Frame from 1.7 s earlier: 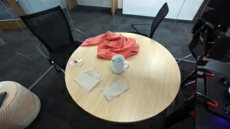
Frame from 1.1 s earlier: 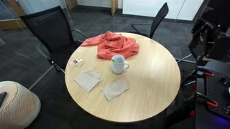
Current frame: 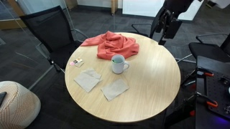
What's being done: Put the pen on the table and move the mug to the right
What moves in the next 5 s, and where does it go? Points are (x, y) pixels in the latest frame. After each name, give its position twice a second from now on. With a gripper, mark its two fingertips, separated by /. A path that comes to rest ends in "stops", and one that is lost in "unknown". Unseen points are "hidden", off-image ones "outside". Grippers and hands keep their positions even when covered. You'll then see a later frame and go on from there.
gripper: (157, 32)/(160, 44) (156, 33)/(159, 45) (146, 34)/(148, 45) (136, 41)/(139, 52) (130, 44)/(132, 53) (126, 47)/(127, 55) (123, 51)/(124, 57) (121, 55)/(121, 58) (120, 56)/(120, 59) (119, 57)/(119, 59) (118, 57)/(118, 60)

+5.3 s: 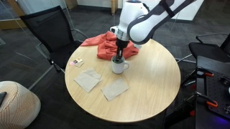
green pen: (116, 64) (116, 64) (116, 64) (116, 64) (116, 64) (116, 61) (116, 56) (120, 47) (132, 41) (142, 42) (151, 46)
gripper: (117, 58)/(117, 61) (116, 60)/(116, 63) (115, 60)/(115, 63) (114, 61)/(114, 62) (114, 61)/(114, 62) (113, 58)/(113, 60) (114, 51)/(114, 52) (118, 41)/(118, 42) (132, 33)/(131, 35) (143, 37)/(143, 38) (152, 40)/(152, 41)

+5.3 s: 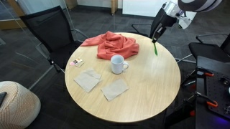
green pen: (155, 47) (153, 48) (151, 48) (150, 51) (149, 55) stops
gripper: (154, 41)/(153, 42) (153, 42)/(152, 43) (151, 43)/(150, 44) (149, 46)/(148, 46) (151, 47)/(147, 48) (148, 38)/(141, 41) (141, 31)/(134, 35) (133, 36)/(127, 41) (129, 42)/(123, 48) (127, 46)/(122, 53) (127, 49)/(121, 56)

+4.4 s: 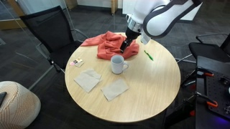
white mug: (118, 64) (118, 64) (118, 64) (118, 64) (118, 64) (119, 64) (120, 64) (129, 66) (138, 68) (144, 70) (145, 71)
gripper: (128, 46)/(122, 52) (127, 49)/(121, 56) (126, 52)/(120, 58) (125, 54)/(120, 61) (123, 58)/(120, 61) (121, 60)/(120, 60) (122, 60)/(121, 60) (129, 60)/(128, 61) (141, 63)/(140, 64) (146, 65)/(146, 66) (147, 65)/(146, 66)

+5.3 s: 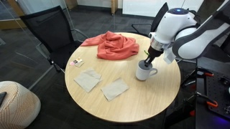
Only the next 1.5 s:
gripper: (147, 65)/(146, 66) (148, 65)/(147, 66) (148, 63)/(145, 67) (150, 55)/(144, 62)

